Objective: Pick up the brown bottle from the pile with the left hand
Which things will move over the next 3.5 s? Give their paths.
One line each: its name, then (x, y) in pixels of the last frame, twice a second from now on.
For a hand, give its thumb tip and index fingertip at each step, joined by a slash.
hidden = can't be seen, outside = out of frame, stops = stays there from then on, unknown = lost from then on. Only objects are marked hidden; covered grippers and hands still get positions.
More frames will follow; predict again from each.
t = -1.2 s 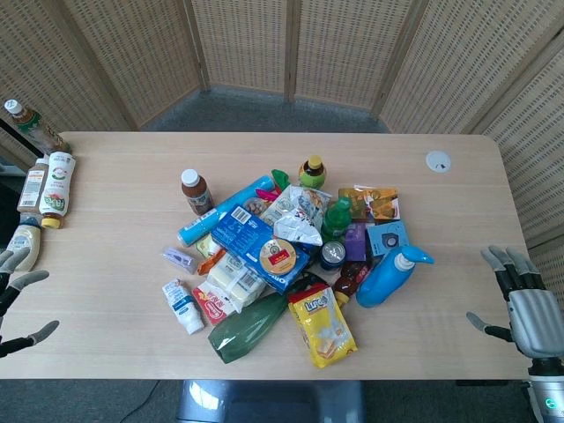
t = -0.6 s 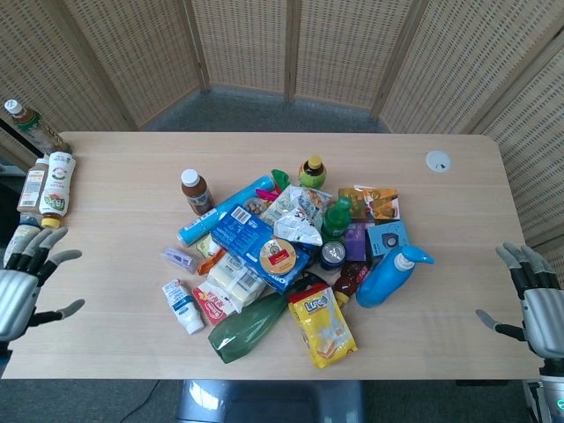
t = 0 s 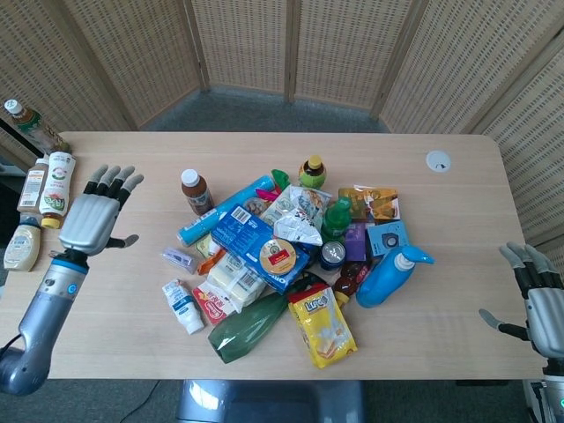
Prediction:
brown bottle with white cap: (197, 193) (197, 193) (197, 193) (197, 193) (199, 193) (200, 194) (191, 181) (182, 163)
left robot hand: (137, 237)/(143, 176) (171, 218)/(159, 156) (179, 217)/(154, 162) (195, 218)/(169, 166) (205, 209)/(183, 166) (213, 200)/(201, 173) (205, 184)/(191, 165) (198, 167)/(182, 146)
right robot hand: (480, 310)/(501, 248) (476, 310)/(494, 248) (471, 312)/(488, 250) stops

